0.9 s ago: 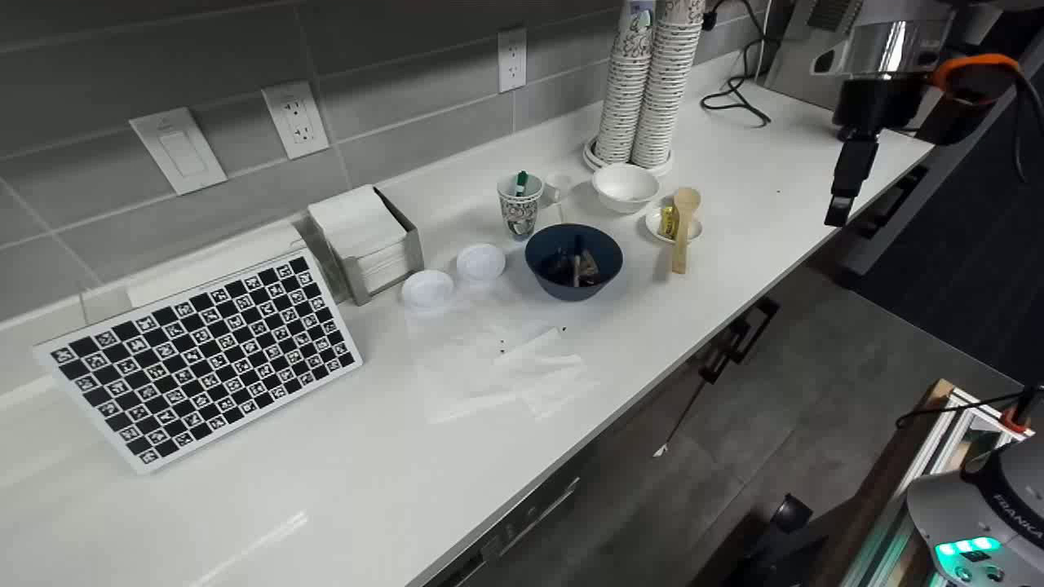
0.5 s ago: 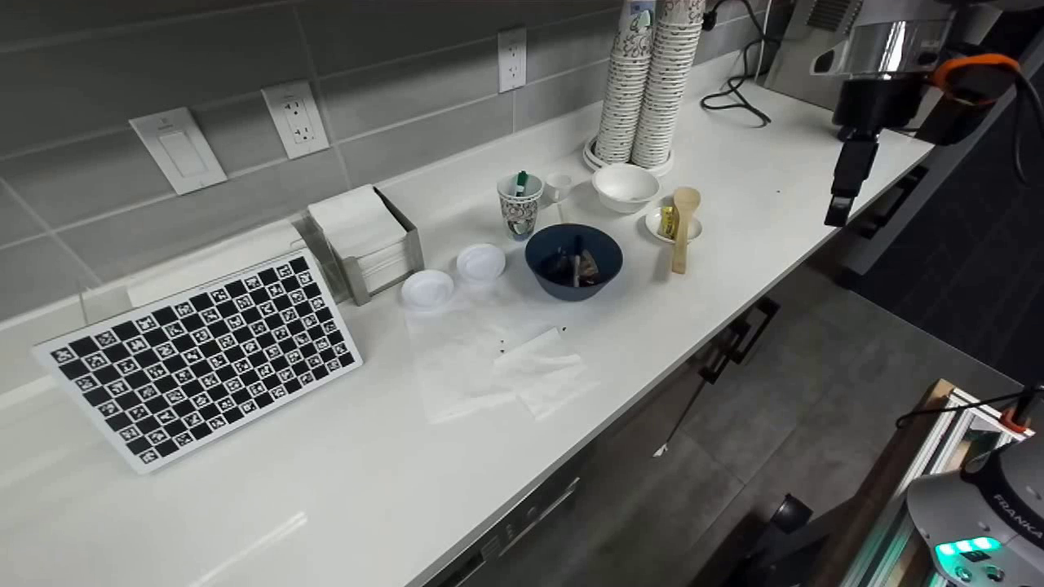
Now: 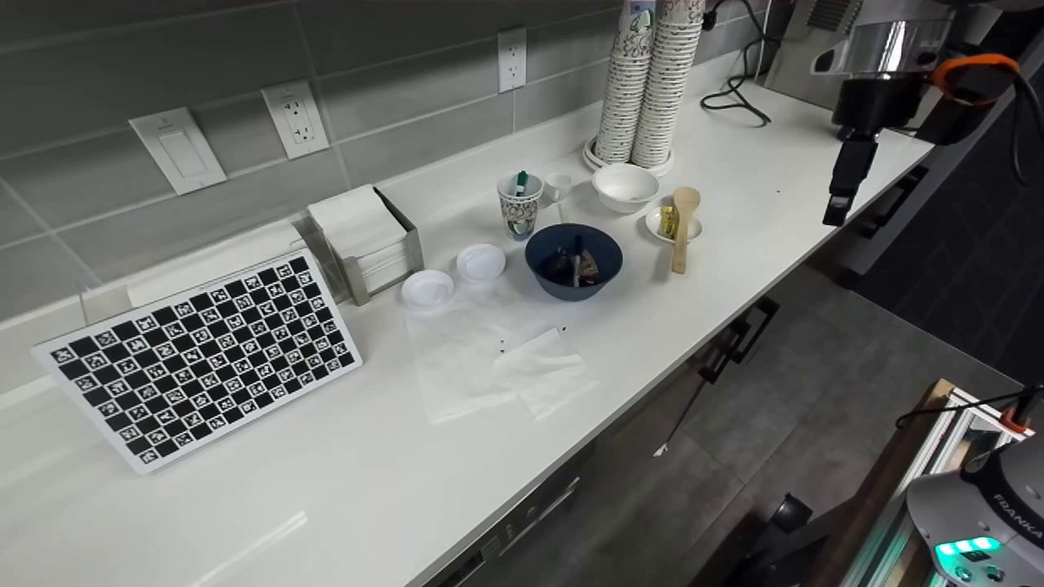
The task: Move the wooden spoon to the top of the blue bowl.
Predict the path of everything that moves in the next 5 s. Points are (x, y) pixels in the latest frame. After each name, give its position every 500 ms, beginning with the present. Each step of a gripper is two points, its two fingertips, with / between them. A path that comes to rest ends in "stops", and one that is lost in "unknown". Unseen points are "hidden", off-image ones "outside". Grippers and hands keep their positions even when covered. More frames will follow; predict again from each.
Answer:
wooden spoon: (684, 225) (684, 225) (684, 225) (684, 225) (684, 225) (684, 225) (684, 225) (684, 225) (684, 225) (687, 213) (649, 207)
gripper: (841, 210)/(833, 224) (786, 186)/(753, 191) (760, 180)/(723, 182) (743, 204)/(699, 202) (728, 205)/(684, 200) (715, 221)/(674, 212) (702, 224)/(675, 217) (697, 228)/(672, 221) (686, 230)/(676, 228) (693, 216)/(683, 214) (649, 210)/(639, 209)

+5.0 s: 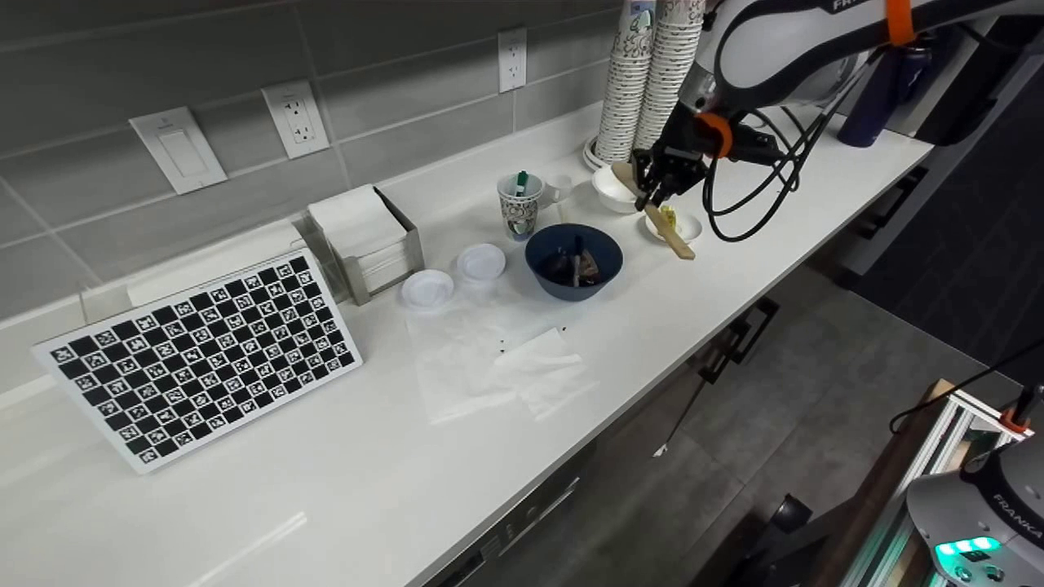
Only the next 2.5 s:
wooden spoon: (649, 207) (608, 230) (591, 239) stops
gripper: (649, 210)/(639, 209) (596, 247)/(585, 248) (594, 237)/(584, 237) (593, 240)/(583, 241) (600, 241)/(590, 242) (621, 229)/(589, 232)

